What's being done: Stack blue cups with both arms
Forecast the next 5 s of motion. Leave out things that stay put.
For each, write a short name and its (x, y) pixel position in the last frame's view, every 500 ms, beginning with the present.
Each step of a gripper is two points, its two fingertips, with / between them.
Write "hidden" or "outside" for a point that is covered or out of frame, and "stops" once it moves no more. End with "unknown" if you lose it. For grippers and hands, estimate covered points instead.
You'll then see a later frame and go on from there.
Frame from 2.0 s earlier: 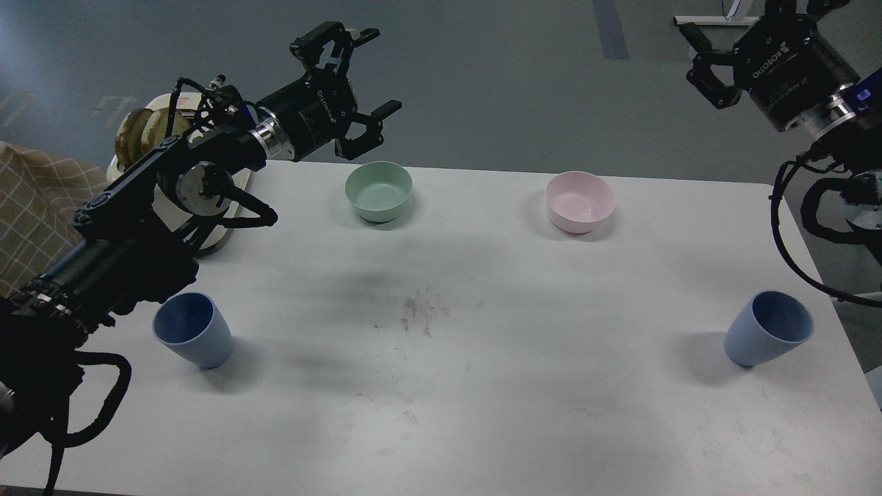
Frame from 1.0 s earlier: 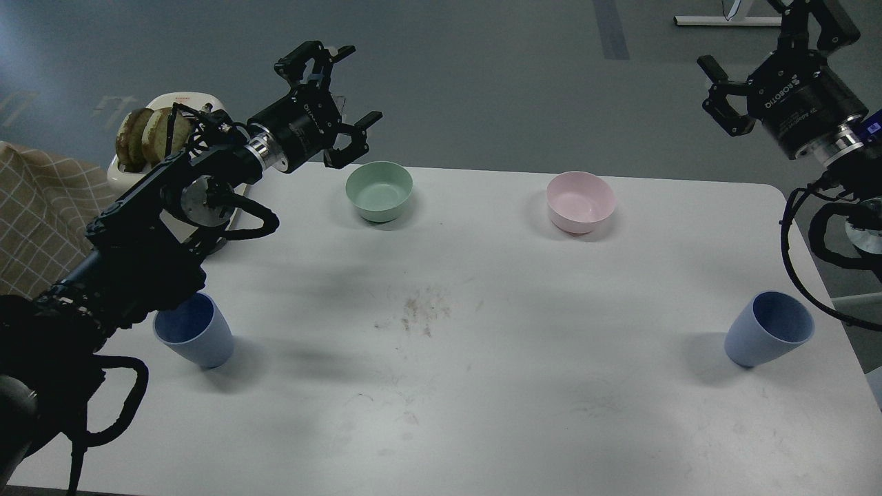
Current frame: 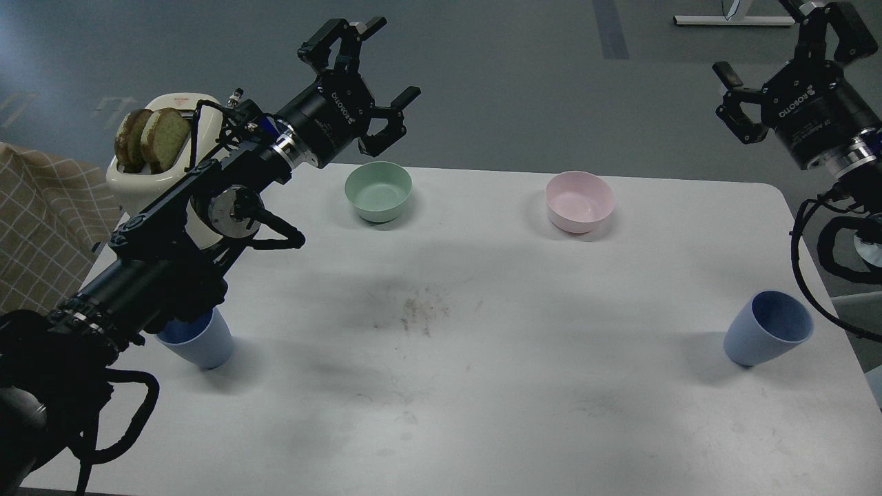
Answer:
blue cup: (194, 331) (194, 331) (194, 331) (194, 331) (194, 331) (194, 331) (194, 331) (194, 331) (194, 331) (194, 331) (257, 297)
robot's left gripper: (387, 21)/(419, 85) (390, 24)/(422, 89) (382, 22)/(403, 88) (278, 27)/(270, 78) (202, 117)/(169, 135) (198, 241)/(156, 232) (192, 317)/(150, 302) (193, 318)/(151, 304) (193, 321)/(158, 309) (177, 321)/(177, 321) (182, 320)/(182, 320)
robot's right gripper: outside/(725, 60) (792, 5)/(725, 68) (796, 2)/(729, 66) (806, 0)/(738, 65) (800, 11)/(734, 74) (797, 3)/(728, 67) (794, 8)/(725, 72) (792, 16)/(723, 79) (787, 25)/(720, 87) (788, 31)/(721, 92) (793, 32)/(725, 94)

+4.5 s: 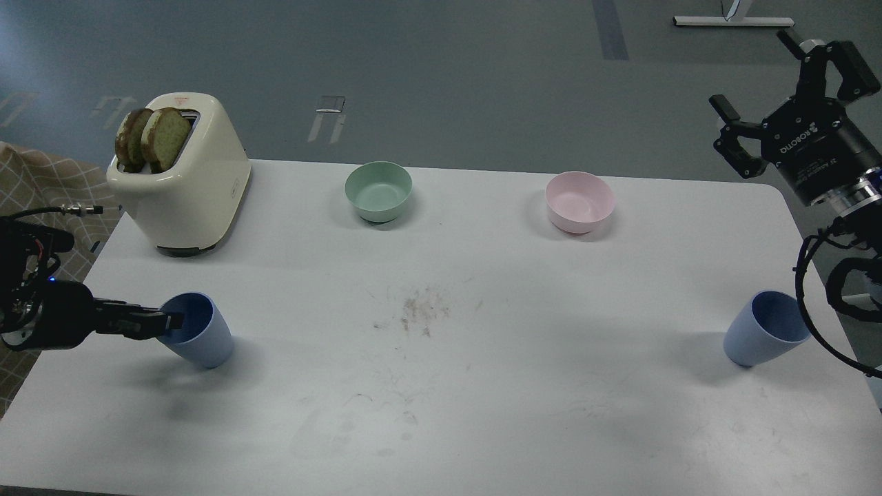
blue cup: (194, 331) (263, 293) (332, 256) (442, 242) (495, 279) (481, 296) (475, 304) stops
robot's left gripper: (177, 321)/(177, 321) (188, 316)/(188, 316) (305, 223)/(305, 223) (435, 222)/(435, 222) (498, 258)/(498, 258) (482, 276)/(482, 276) (471, 288)/(468, 281) (475, 306)/(465, 274) (484, 250)/(454, 207) (412, 27)/(387, 63) outside/(379, 61)
robot's right gripper: (789, 32)/(721, 93) (795, 31)/(726, 93) outside/(742, 7) outside outside outside outside outside outside outside (803, 85)/(828, 113)

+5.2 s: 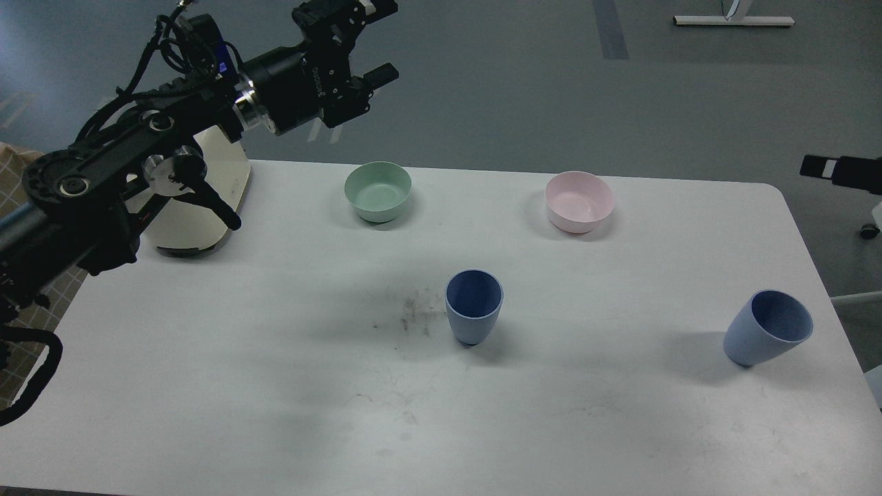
blue cup: (768, 328) (768, 328) (768, 328) (768, 328) (767, 328) (772, 334) (774, 304) (705, 233) (593, 181) (522, 242) (501, 262)
robot's left gripper: (398, 5)/(400, 68) (423, 16)/(424, 78) (423, 26)/(422, 87) (423, 27)/(422, 87) (422, 31)/(421, 91) (420, 39)/(419, 98) (416, 38)/(416, 97) (412, 33)/(412, 93) (401, 34)/(402, 93) (401, 39)/(401, 98) (396, 43)/(397, 101)
robot's right gripper: (806, 168)/(850, 176) (804, 274)/(857, 265) (816, 319)/(871, 311) (800, 325)/(852, 319) (786, 319)/(830, 314) (791, 328)/(794, 328) (809, 304)/(809, 304) (738, 184)/(738, 184) (611, 158)/(611, 158) (523, 229)/(523, 229) (507, 252)/(507, 251)

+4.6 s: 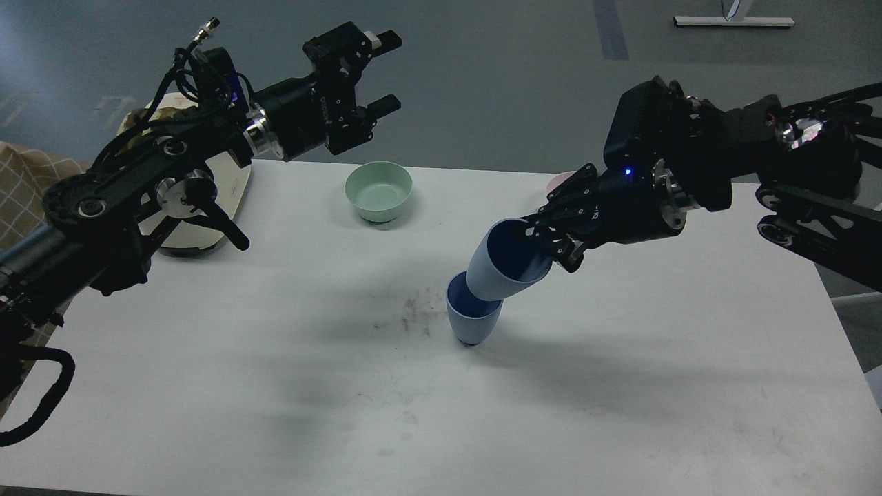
blue cup: (509, 259) (498, 263) (488, 266) (480, 271) (476, 279) (473, 286) stops
robot's left gripper: (400, 42)/(400, 100) (396, 43)/(397, 101) (392, 39)/(394, 98) (388, 41)/(391, 100) (382, 43)/(386, 101) (376, 39)/(381, 98) (354, 19)/(364, 80) outside/(336, 40) (337, 42)/(370, 100) (339, 85)/(373, 137) (348, 98)/(383, 149)
robot's right gripper: (511, 240)/(511, 240) (506, 255)/(507, 253) (495, 252)/(496, 249) (484, 251)/(485, 248) (480, 257)/(484, 247) (477, 269)/(491, 235) (527, 64)/(573, 32) outside outside/(662, 16) (707, 21)/(643, 71) (721, 33)/(651, 80)

